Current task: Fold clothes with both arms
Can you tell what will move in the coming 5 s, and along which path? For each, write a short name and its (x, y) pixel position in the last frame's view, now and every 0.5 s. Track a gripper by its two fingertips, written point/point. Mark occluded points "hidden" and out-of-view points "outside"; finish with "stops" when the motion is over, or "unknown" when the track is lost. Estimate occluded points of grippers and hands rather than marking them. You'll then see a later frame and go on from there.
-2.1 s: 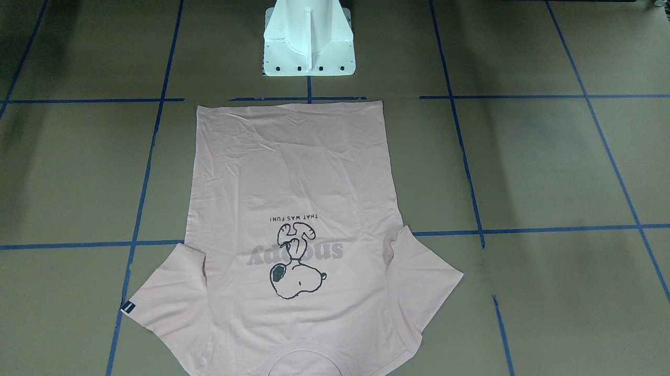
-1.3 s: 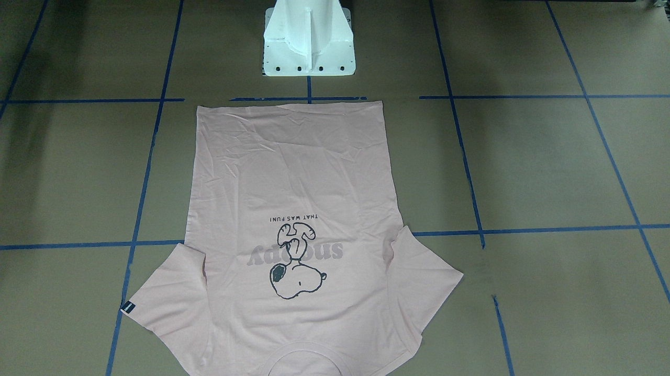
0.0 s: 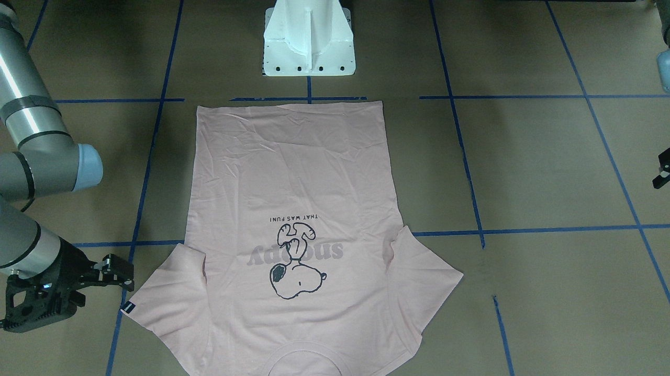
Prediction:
robot's left gripper: outside/(658, 191) outside/(656, 194) outside/(656, 193) outside/(656, 192) outside/(656, 193) outside/(656, 194) outside/(657, 194) outside/(658, 193) outside/(658, 194) outside/(655, 197) (607, 228)/(563, 222)
robot's right gripper: (137, 296)/(91, 310) (145, 299)/(101, 310) (144, 306)/(102, 315) (147, 307)/(111, 315) (136, 311)/(130, 312) (154, 311)/(153, 311) (214, 284)/(213, 284) (241, 299)/(240, 299) (259, 303)/(257, 303) (280, 294)/(250, 303) (271, 262)/(225, 268)

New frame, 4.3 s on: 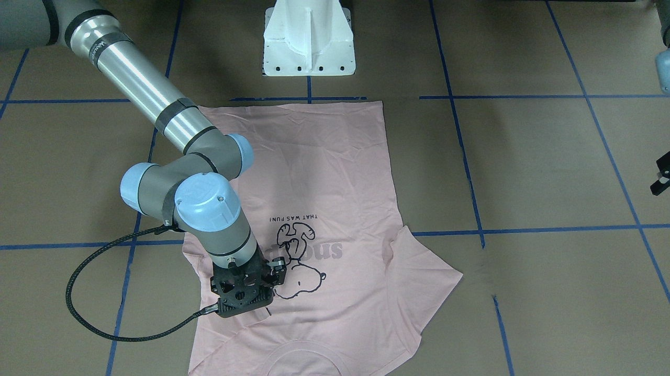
robot's left gripper: outside/(658, 194) (658, 221)/(611, 211) (533, 240)/(493, 241) (483, 267)/(447, 272) (471, 267)/(436, 272) (469, 271)/(435, 275) (459, 276)/(442, 278) (445, 282)/(444, 283) (396, 285)/(396, 285) (336, 278)/(336, 278) (343, 273)/(317, 278)
robot's right gripper: (273, 297)/(254, 303) (287, 278)/(243, 287) (218, 240)/(172, 243) (172, 225)/(126, 229) (171, 223)/(125, 227) (173, 222)/(126, 227) (172, 223)/(126, 227) (169, 223)/(123, 226) stops

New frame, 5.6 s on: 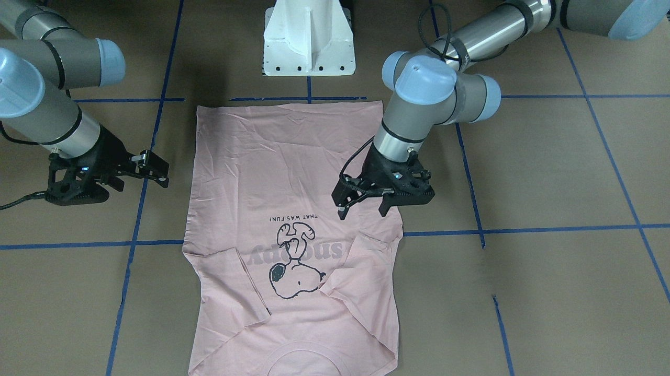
robot's left gripper: (378, 218)/(340, 220) (396, 154)/(359, 152) (396, 139)/(359, 137) (395, 135)/(358, 133) (395, 135)/(359, 133) (395, 135)/(358, 133) (394, 135)/(358, 132) (393, 134)/(357, 132) (377, 116)/(345, 118) (376, 96)/(348, 105) (390, 101)/(362, 111)
robot's right gripper: (167, 187)/(125, 191) (202, 155)/(169, 156) (217, 129)/(186, 128) (216, 125)/(184, 123) (221, 116)/(189, 115) (219, 115)/(188, 113) (216, 116)/(192, 114) (206, 116)/(205, 116) (206, 113)/(205, 113) (209, 111)/(209, 111) (211, 110)/(210, 110)

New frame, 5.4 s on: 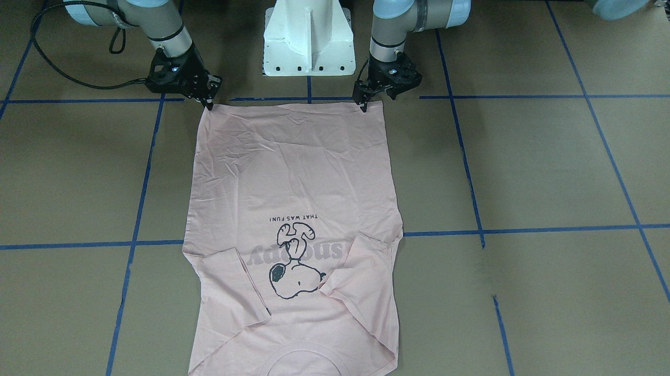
pink Snoopy T-shirt: (293, 245) (293, 245) (293, 245) (293, 245) (293, 245) (298, 229) (303, 205) (308, 182) (313, 197) (317, 222) (317, 224)
robot's left gripper: (391, 102)/(364, 113) (391, 104)/(366, 115) (388, 104)/(366, 114) (377, 110)/(374, 111) (373, 104)/(372, 104) (373, 75)/(372, 75) (384, 33)/(383, 34) (390, 40)/(389, 40) (414, 96)/(413, 96) (438, 183)/(437, 183) (449, 234)/(448, 234)
robot's right gripper: (211, 110)/(210, 110) (212, 110)/(211, 110) (212, 110)/(211, 110) (212, 110)/(211, 110) (213, 106)/(212, 106) (212, 85)/(211, 85) (211, 50)/(210, 50) (207, 60)/(206, 60) (206, 129)/(205, 129) (216, 215)/(216, 215) (213, 266)/(212, 266)

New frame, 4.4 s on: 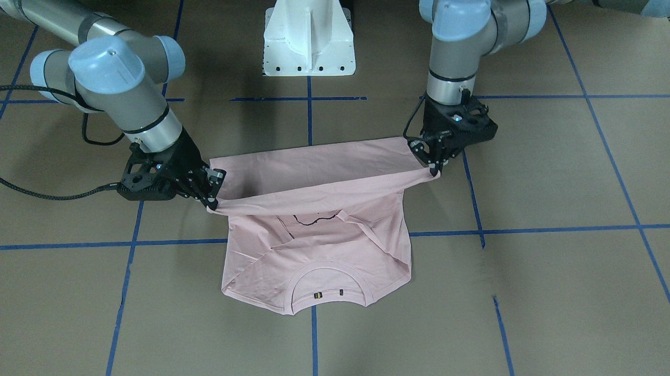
robot's left gripper: (435, 174)/(434, 175) (449, 231)/(448, 231) (445, 245)/(444, 245) (437, 245)/(436, 246) (446, 243)/(429, 247) (455, 234)/(417, 242) (448, 225)/(409, 232) (440, 215)/(402, 223) stops
robot's right gripper: (215, 208)/(215, 208) (214, 263)/(213, 262) (214, 278)/(213, 278) (228, 268)/(226, 268) (236, 269)/(215, 268) (242, 236)/(203, 236) (236, 185)/(199, 186) (234, 183)/(200, 182) (226, 186)/(210, 186) (220, 185)/(219, 185) (214, 178)/(213, 178)

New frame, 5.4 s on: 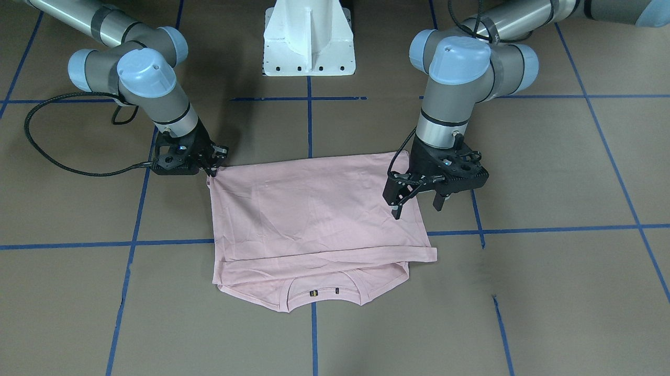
pink Snoopy T-shirt: (313, 226) (313, 226) (313, 226) (313, 226) (313, 226) (305, 219) (276, 197) (248, 175) (243, 168) (238, 160) (233, 153)
robot's left gripper: (435, 211)/(397, 219) (434, 211)/(396, 218) (434, 211)/(396, 218) (434, 211)/(396, 218) (434, 211)/(395, 219) (432, 211)/(393, 218) (428, 208)/(389, 215) (417, 202)/(380, 209) (406, 190)/(368, 195) (375, 161)/(342, 168) (360, 131)/(334, 144)
robot's right gripper: (215, 176)/(214, 176) (228, 175)/(206, 176) (232, 175)/(198, 175) (224, 177)/(209, 177) (219, 178)/(218, 178) (217, 174)/(216, 174) (185, 149)/(184, 149) (167, 95)/(166, 95) (181, 63)/(179, 63) (207, 71)/(180, 68) (208, 83)/(176, 79)

